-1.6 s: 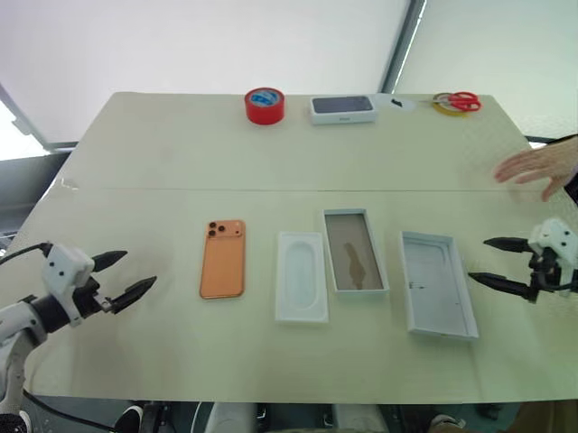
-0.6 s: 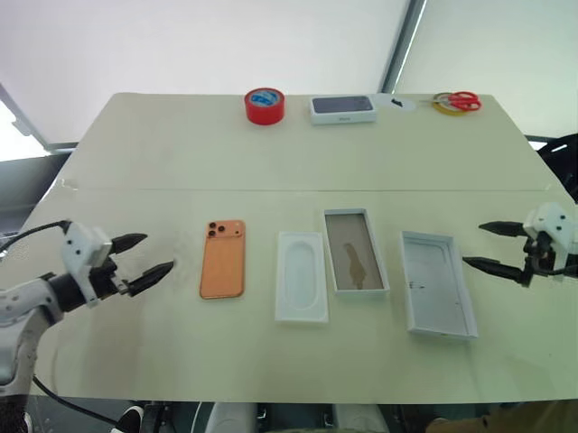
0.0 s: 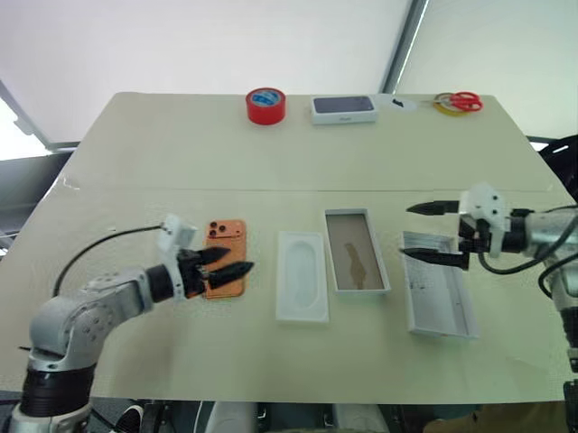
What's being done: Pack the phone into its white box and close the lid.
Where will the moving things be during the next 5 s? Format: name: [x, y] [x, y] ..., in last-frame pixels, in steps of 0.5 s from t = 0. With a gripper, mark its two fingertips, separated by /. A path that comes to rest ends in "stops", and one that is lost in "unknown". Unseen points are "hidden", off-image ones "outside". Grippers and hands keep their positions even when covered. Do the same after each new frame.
white molded insert tray: [302, 277] [305, 277] [307, 277] [299, 263] [290, 249] [287, 236] [296, 227] [304, 217] [324, 230] [330, 233] [329, 233]
white box base with brown interior: [357, 253] [359, 253] [361, 253] [362, 253] [363, 253] [360, 251] [345, 243] [330, 235] stops
left gripper: [231, 249]/[254, 263] [276, 258]/[283, 266] [311, 266]/[305, 269] [294, 258]/[290, 260] [278, 249]/[275, 252] [271, 239]/[269, 242] [280, 230]/[278, 233] [289, 221]/[286, 225] [311, 224]/[308, 227] [299, 223]/[301, 228] [265, 219]/[275, 227]
right gripper: [406, 209]/[399, 250] [389, 220]/[385, 261] [377, 227]/[375, 270] [365, 243]/[364, 287] [352, 259]/[354, 304] [347, 273]/[351, 300] [346, 257]/[347, 285] [346, 241]/[344, 270] [371, 237]/[367, 264] [364, 237]/[361, 258] [343, 236]/[342, 248]

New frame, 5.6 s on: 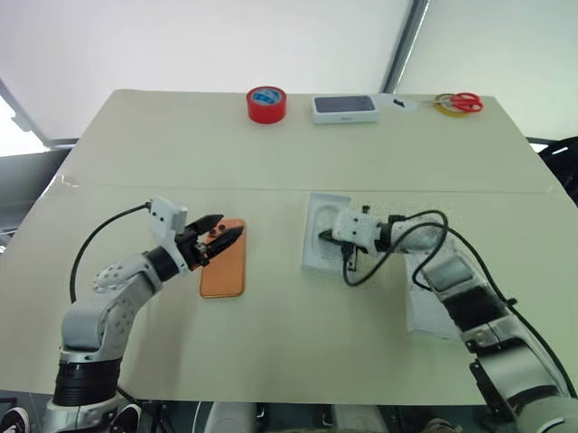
orange phone: [223, 258] [223, 258] [223, 258] [228, 257] [236, 256] [239, 255] [234, 257] [232, 259] [231, 257] [229, 255] [235, 252]
white molded insert tray: [327, 232] [328, 240] [330, 247] [333, 249] [336, 250] [336, 250] [331, 249] stops
white box base with brown interior: [327, 235] [328, 242] [330, 250] [333, 252] [336, 253] [336, 253] [331, 252] stops
left gripper: [224, 215]/[245, 226] [211, 228]/[221, 237] [195, 245]/[193, 251] [208, 248]/[203, 254] [228, 245]/[222, 251] [251, 246]/[245, 251] [260, 250]/[253, 254] [256, 251]/[251, 254] [251, 250]/[248, 253] [247, 248]/[245, 252] [254, 246]/[251, 250]
right gripper: [318, 235]/[319, 237] [294, 243]/[294, 246] [269, 233]/[269, 236] [254, 240]/[255, 243] [255, 245]/[256, 248] [255, 249]/[256, 252] [252, 250]/[253, 253] [251, 251]/[252, 253] [252, 250]/[253, 253] [255, 243]/[256, 245] [290, 261]/[292, 273]

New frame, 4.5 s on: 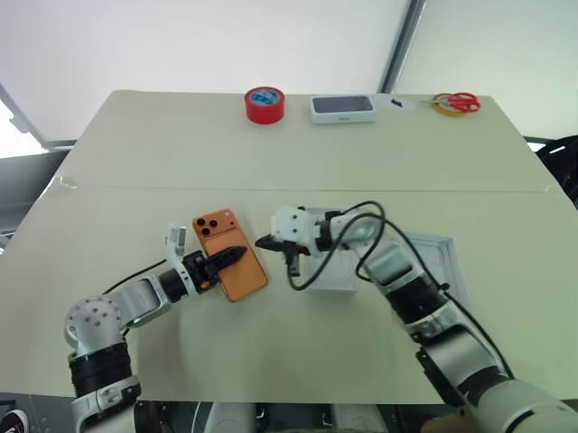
orange phone: [229, 255] [235, 252] [238, 249] [256, 234] [274, 227] [294, 233] [307, 240] [310, 245] stops
white molded insert tray: [330, 249] [330, 249] [331, 249] [321, 248] [317, 249] stops
white box base with brown interior: [330, 252] [330, 252] [331, 252] [321, 251] [317, 252] stops
left gripper: [247, 248]/[245, 252] [254, 246]/[251, 250] [257, 244]/[254, 248] [274, 229]/[271, 234] [292, 224]/[288, 228] [311, 231]/[306, 235] [327, 237]/[321, 240] [336, 240]/[329, 243] [335, 241]/[328, 244] [334, 243]/[327, 244] [315, 240]/[309, 243]
right gripper: [255, 243]/[256, 245] [290, 261]/[292, 273] [321, 281]/[323, 299] [314, 284]/[316, 293] [314, 278]/[315, 292] [332, 251]/[332, 280] [350, 226]/[347, 254] [345, 224]/[340, 252] [343, 224]/[338, 252] stops

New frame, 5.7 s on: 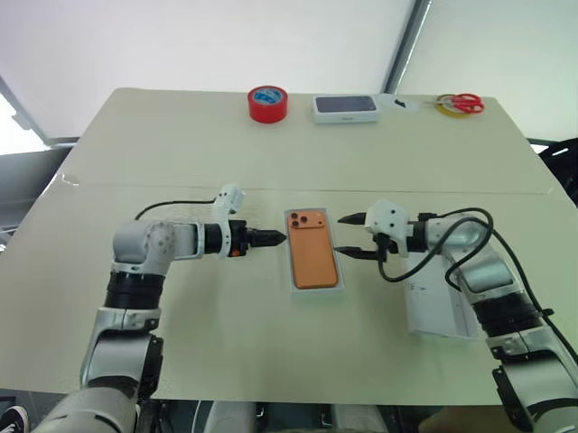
orange phone: [312, 249] [327, 258] [345, 270] [370, 283] stops
white molded insert tray: [313, 250] [328, 259] [346, 270] [371, 283] stops
white box base with brown interior: [313, 253] [328, 261] [346, 272] [371, 285] stops
white box lid with phone picture: [438, 286] [441, 287] [444, 289] [452, 290] [462, 291] [468, 292] [467, 290] [465, 290] [465, 290] [443, 283] [389, 267]
left gripper: [287, 236]/[284, 239] [302, 246]/[300, 248] [319, 257]/[317, 260] [340, 272]/[339, 275] [322, 256]/[321, 259] [274, 233]/[287, 258] [251, 229]/[264, 268] [249, 235]/[258, 279] [253, 237]/[262, 285] [258, 238]/[264, 279] [263, 235]/[267, 259]
right gripper: [337, 221]/[332, 249] [352, 237]/[349, 257] [371, 258]/[370, 269] [395, 277]/[396, 281] [407, 284]/[408, 287] [416, 240]/[401, 267] [446, 256]/[414, 277] [447, 272]/[415, 284] [441, 284]/[415, 292] [411, 285]/[407, 287] [369, 270]/[365, 270]

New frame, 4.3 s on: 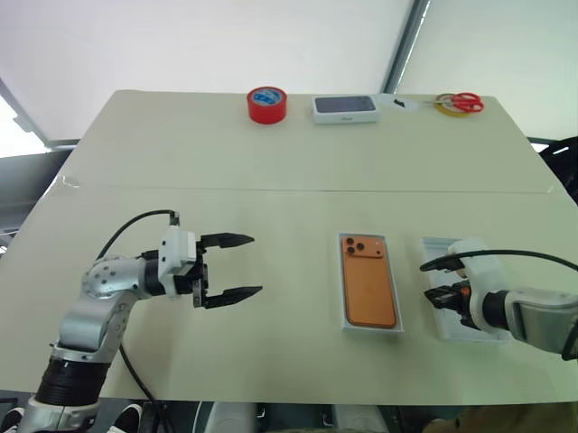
white box lid with phone picture: [464, 290] [410, 273] [357, 257] [321, 261] [322, 267] [340, 268] [354, 273] [367, 279] [377, 283] stops
left gripper: [256, 239]/[263, 287] [261, 236]/[266, 267] [267, 233]/[268, 247] [275, 234]/[275, 236] [301, 252]/[300, 255] [329, 257]/[328, 260] [338, 259]/[336, 261] [341, 261]/[340, 264] [342, 260]/[341, 262] [347, 229]/[346, 232] [314, 217]/[326, 236]
right gripper: [428, 290]/[424, 293] [386, 276]/[382, 277] [344, 261]/[340, 261] [317, 266]/[313, 264] [318, 267]/[315, 266] [367, 256]/[364, 253] [387, 256]/[384, 255] [396, 258]/[394, 260] [403, 258]/[402, 261] [410, 227]/[409, 230] [396, 232]/[385, 254]

